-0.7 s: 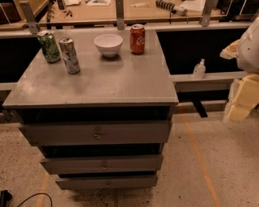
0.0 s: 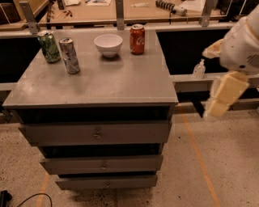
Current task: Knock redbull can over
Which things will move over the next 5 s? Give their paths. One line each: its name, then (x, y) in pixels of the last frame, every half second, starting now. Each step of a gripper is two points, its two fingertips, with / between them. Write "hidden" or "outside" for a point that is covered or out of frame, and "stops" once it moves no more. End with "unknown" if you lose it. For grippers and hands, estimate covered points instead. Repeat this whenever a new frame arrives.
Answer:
robot gripper with yellow fingers: (208, 118)/(204, 53) (179, 113)/(178, 55) (149, 108)/(153, 56) (127, 102)/(135, 55) (122, 91)/(135, 48) (114, 79)/(131, 41) (101, 72)/(120, 40) (91, 70)/(110, 41) (83, 70)/(102, 40) (73, 70)/(94, 39) (63, 68)/(83, 42)

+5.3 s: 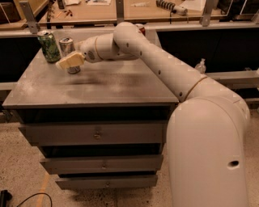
silver Red Bull can: (70, 56) (69, 55) (68, 47) (68, 36) (74, 39) (81, 50) (84, 64) (87, 69) (89, 74) stops
robot gripper with yellow fingers: (58, 65)/(76, 44) (59, 61)/(72, 48) (60, 54)/(69, 43) (63, 45)/(70, 34) (71, 49)/(76, 37) (78, 60)/(82, 48) (82, 72)/(85, 61) (83, 78)/(87, 64) (84, 83)/(89, 68) (88, 76)/(98, 45) (91, 70)/(105, 30)

